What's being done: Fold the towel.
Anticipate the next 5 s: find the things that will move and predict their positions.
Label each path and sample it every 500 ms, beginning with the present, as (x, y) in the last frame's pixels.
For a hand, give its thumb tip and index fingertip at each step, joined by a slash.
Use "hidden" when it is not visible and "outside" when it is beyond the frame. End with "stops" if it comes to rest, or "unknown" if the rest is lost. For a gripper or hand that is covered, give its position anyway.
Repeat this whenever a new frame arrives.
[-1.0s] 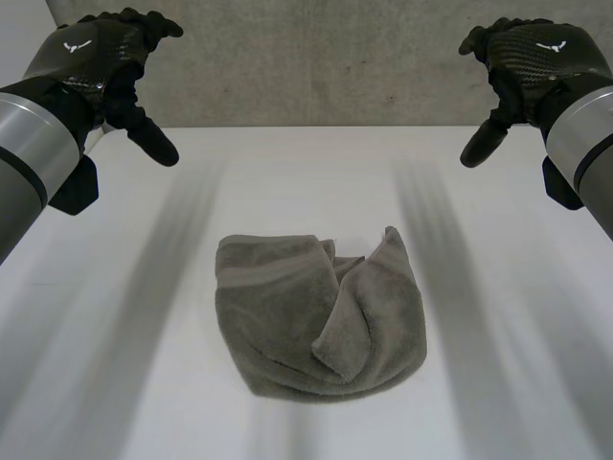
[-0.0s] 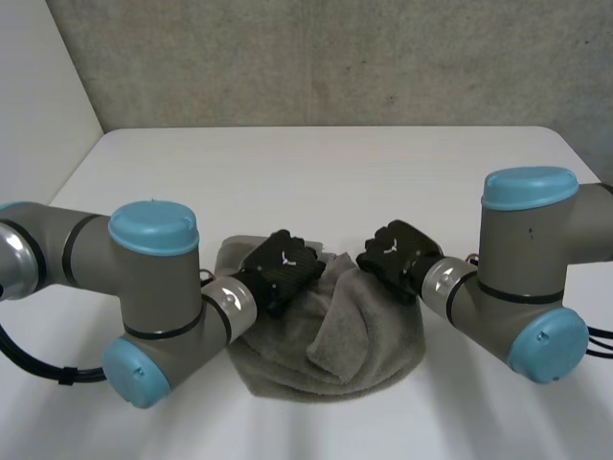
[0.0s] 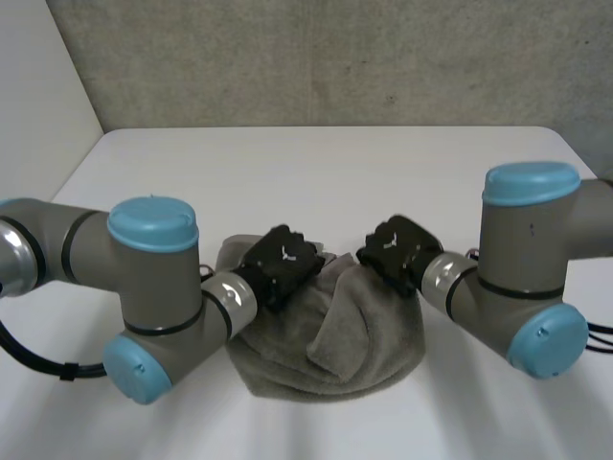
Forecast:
grey towel: (320, 318) (295, 203) (280, 266) (243, 248) (262, 210) (315, 251) (324, 264) (324, 264) (324, 264) (326, 259) (329, 252)
left robot hand: (305, 283)/(322, 262) (215, 88)/(218, 50) (174, 220)/(182, 176) (142, 162)/(153, 118) (158, 139)/(167, 97) (193, 233)/(200, 198) (184, 268)/(190, 240) (182, 269)/(189, 241) (181, 269)/(188, 241) (176, 255)/(183, 226) (170, 232)/(176, 200)
right robot hand: (383, 274)/(361, 256) (412, 142)/(395, 94) (350, 251)/(307, 180) (317, 223)/(290, 177) (363, 178)/(345, 144) (388, 257)/(360, 217) (399, 261)/(362, 200) (401, 268)/(361, 225) (403, 268)/(369, 239) (416, 240)/(388, 215) (435, 198)/(412, 172)

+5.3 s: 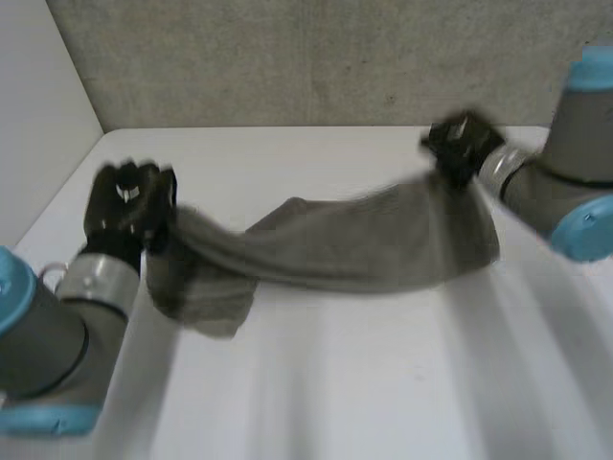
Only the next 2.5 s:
grey towel: (330, 247) (323, 250) (315, 252) (308, 254) (305, 260) (305, 260)
left robot hand: (167, 218)/(172, 184) (163, 255)/(176, 201) (159, 292)/(180, 219) (171, 297)/(211, 219) (172, 285)/(219, 231) (167, 295)/(219, 249)
right robot hand: (446, 172)/(426, 146) (462, 212)/(443, 185) (477, 251)/(459, 225) (488, 275)/(469, 251) (482, 283)/(464, 259) (482, 284)/(464, 260)

